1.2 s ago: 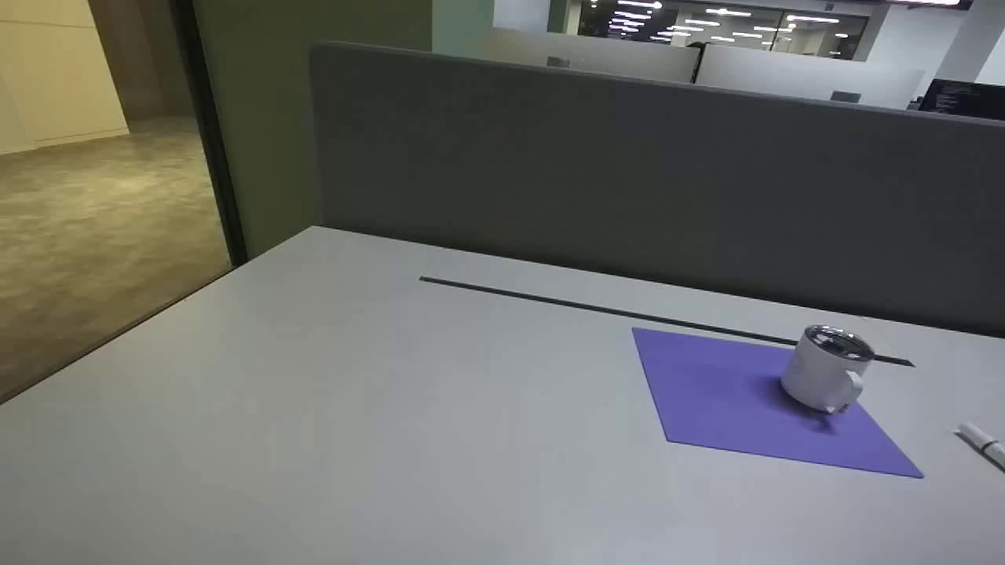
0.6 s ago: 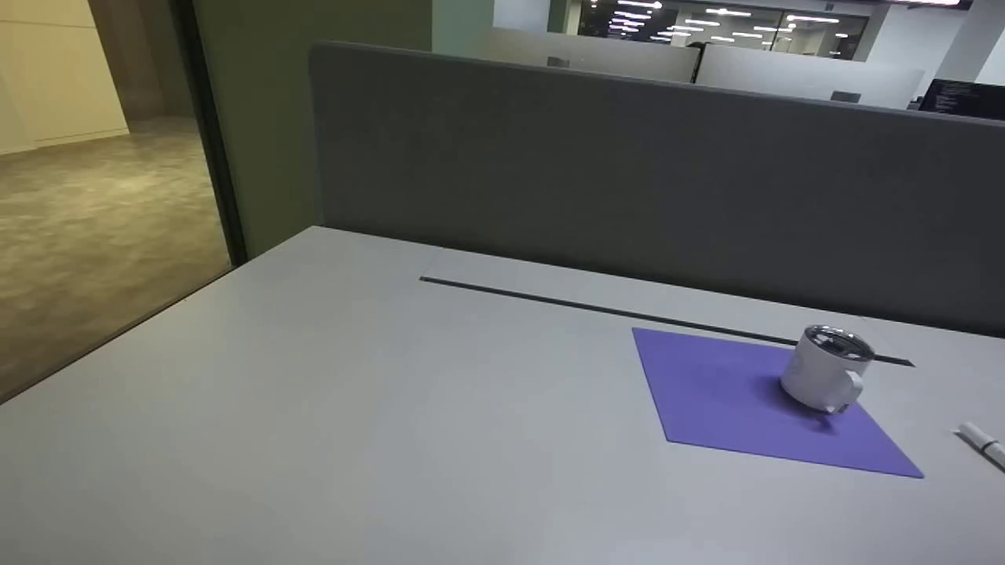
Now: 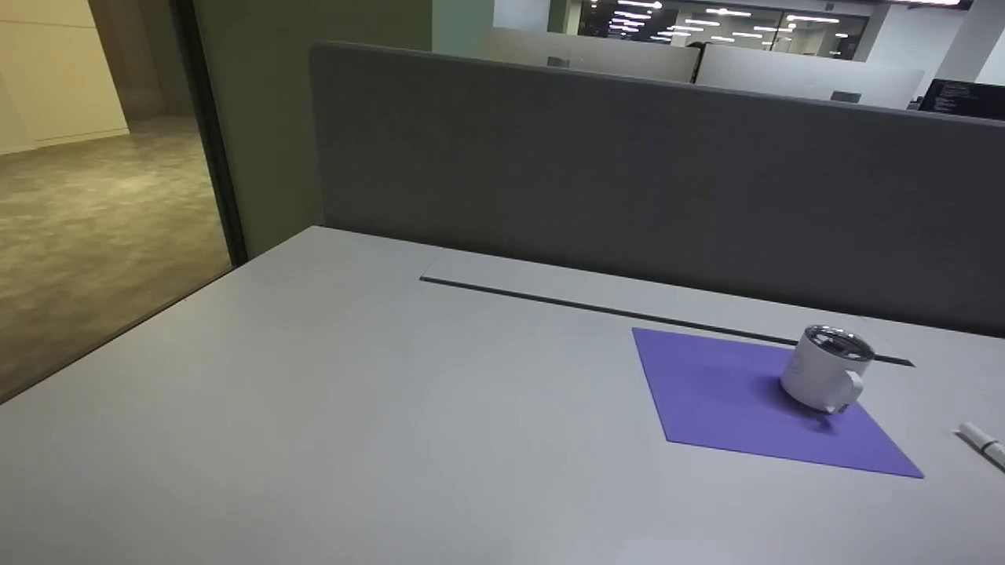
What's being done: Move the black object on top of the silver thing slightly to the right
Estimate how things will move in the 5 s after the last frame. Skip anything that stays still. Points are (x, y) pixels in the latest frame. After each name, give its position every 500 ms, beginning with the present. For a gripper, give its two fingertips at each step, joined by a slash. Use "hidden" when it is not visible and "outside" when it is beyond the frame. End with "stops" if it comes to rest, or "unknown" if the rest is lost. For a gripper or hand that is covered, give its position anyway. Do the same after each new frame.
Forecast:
black robot gripper: outside outside outside outside (949, 247)/(955, 250) (870, 280)/(878, 283) (853, 313)/(859, 316) (842, 331)/(849, 334) (837, 339)/(843, 342) (834, 344)/(840, 347) (832, 346)/(838, 350)

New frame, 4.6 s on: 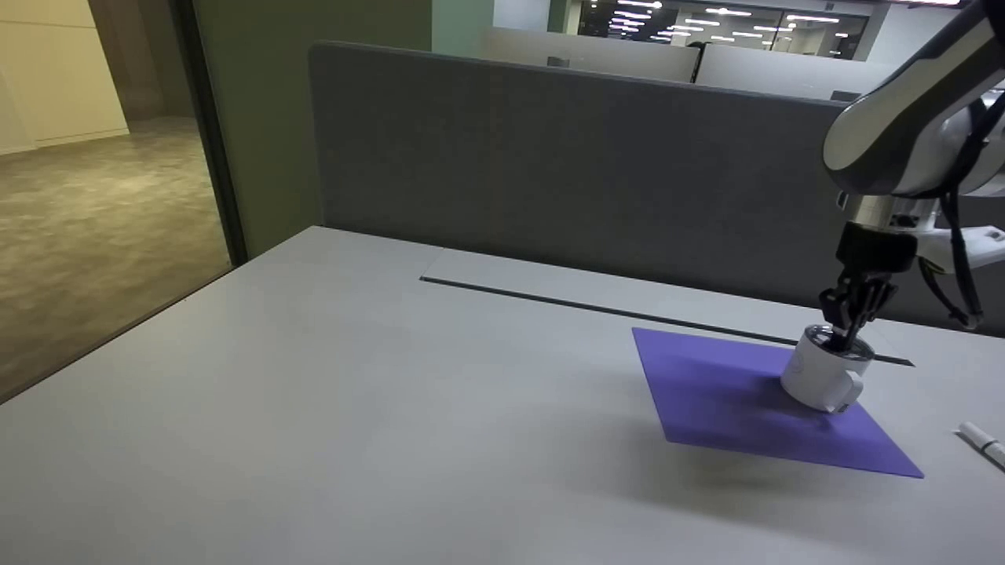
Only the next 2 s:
black robot gripper: (834, 345)/(840, 348) (831, 347)/(837, 350) (835, 345)/(842, 348) (834, 319)/(842, 322) (889, 248)/(898, 251)

